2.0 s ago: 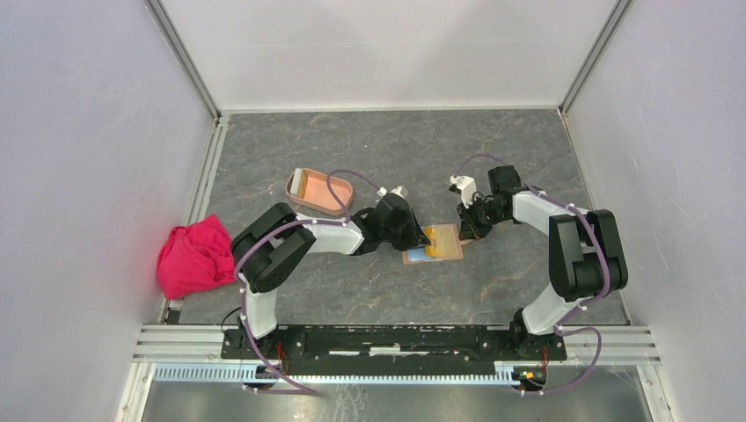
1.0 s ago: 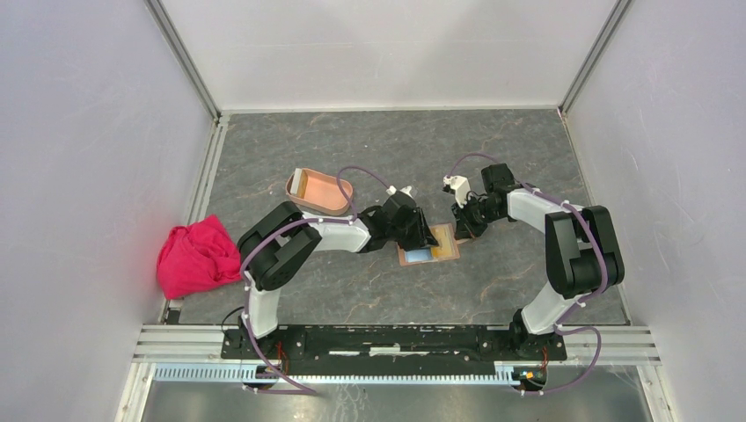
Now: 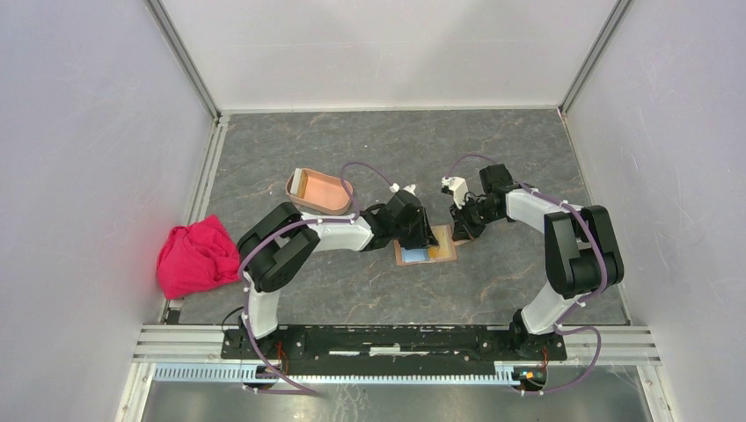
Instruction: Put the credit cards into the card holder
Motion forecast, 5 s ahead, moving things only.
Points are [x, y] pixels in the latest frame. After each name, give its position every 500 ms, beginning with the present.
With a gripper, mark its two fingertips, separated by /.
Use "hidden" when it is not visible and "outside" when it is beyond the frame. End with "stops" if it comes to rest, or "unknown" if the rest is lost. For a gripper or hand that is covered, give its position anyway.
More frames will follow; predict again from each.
robot's left gripper: [430, 245]/[436, 244] [426, 244]/[432, 243] [432, 246]/[437, 245] [426, 244]/[432, 243] [430, 246]/[437, 245] [427, 245]/[433, 245] [384, 190]/[411, 195] [366, 211]/[390, 215] [379, 226]/[400, 227] [389, 233]/[408, 234] [402, 239]/[418, 240]
robot's right gripper: [453, 238]/[453, 238] [453, 238]/[453, 238] [452, 238]/[452, 238] [452, 238]/[452, 238] [452, 238]/[452, 238] [452, 235]/[453, 233] [450, 225]/[454, 212] [446, 238]/[452, 227] [444, 241]/[453, 234] [443, 243]/[449, 238] [442, 243]/[447, 238]

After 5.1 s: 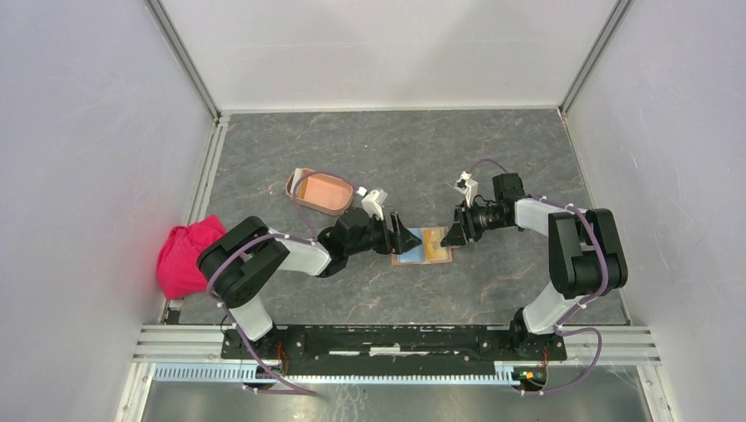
gold credit card: [436, 245] [431, 244] [426, 243] [422, 243] [418, 245] [407, 244] [413, 245] [418, 244] [418, 244] [426, 248] [438, 255]
robot's left gripper: [404, 240]/[420, 241] [413, 242]/[426, 242] [416, 240]/[430, 240] [416, 240]/[430, 240] [416, 240]/[425, 239] [411, 241]/[421, 240] [413, 238]/[422, 238] [416, 240]/[418, 240] [416, 241]/[416, 241] [424, 244]/[429, 244] [435, 249]/[443, 250]
robot's right gripper: [441, 243]/[446, 238] [436, 239]/[440, 235] [429, 243]/[431, 240] [421, 252]/[421, 248] [419, 254]/[419, 250] [429, 245]/[432, 241] [434, 241]/[437, 237] [434, 236]/[435, 233] [446, 249]/[446, 249] [454, 236]/[455, 233] [455, 232]/[457, 229]

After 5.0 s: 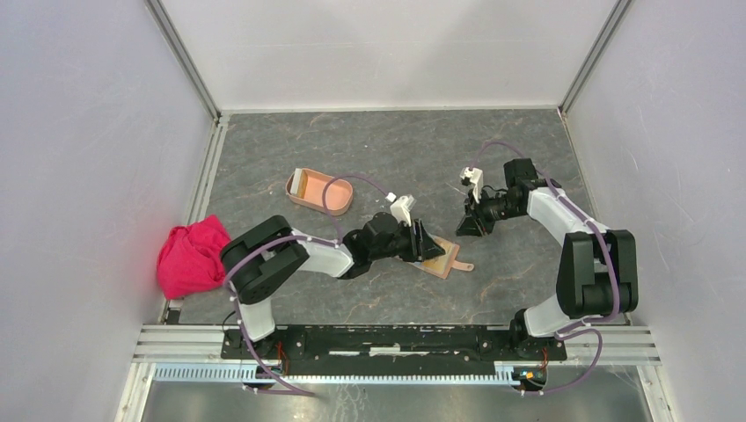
robot's left gripper: [436, 250]/[444, 250] [352, 178]/[377, 177] [294, 164]/[324, 165] [280, 162]/[309, 165] [279, 176]/[304, 179] [280, 180]/[304, 183] [281, 180]/[302, 183] [283, 178]/[299, 180] stops
robot's right gripper: [456, 232]/[457, 229] [440, 251]/[441, 250] [444, 237]/[446, 233] [452, 240]/[453, 236] stops

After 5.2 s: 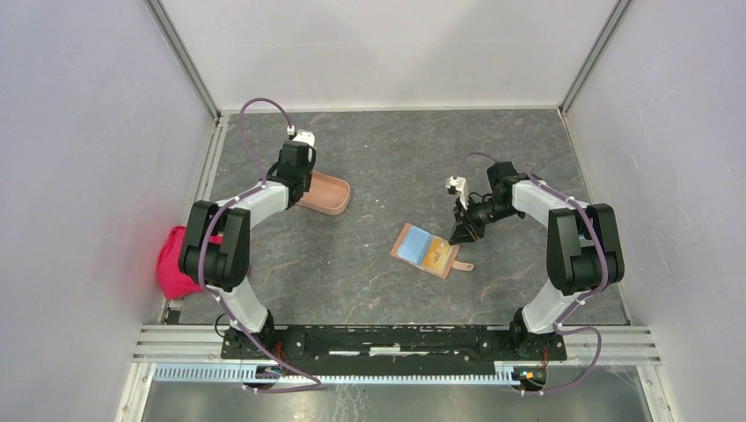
robot's left gripper: [286, 177]/[299, 179] [287, 179]/[299, 181] [287, 177]/[297, 178] [288, 173]/[292, 173] [288, 173]/[297, 174] [288, 175]/[310, 178] [312, 178]/[334, 181] [313, 179]/[329, 177] [320, 192]/[332, 189] [328, 194]/[337, 191] [336, 195]/[343, 192]

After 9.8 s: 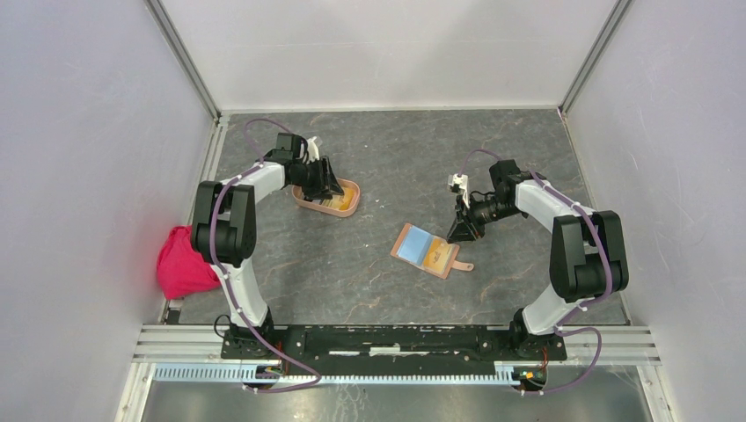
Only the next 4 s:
pink oval tray: [326, 195] [327, 195] [329, 195] [336, 197] [344, 198] [352, 198] stops
stack of credit cards: [332, 197] [332, 197] [336, 197] [343, 199] [350, 199] [357, 199] stops
robot's left gripper: [332, 197]/[342, 194] [329, 198]/[340, 195] [336, 200]/[343, 197] [345, 202]/[351, 199] [353, 203]/[358, 200] [363, 199]/[368, 194] [371, 196]/[375, 192] [376, 202]/[380, 199] [375, 204]/[375, 204]

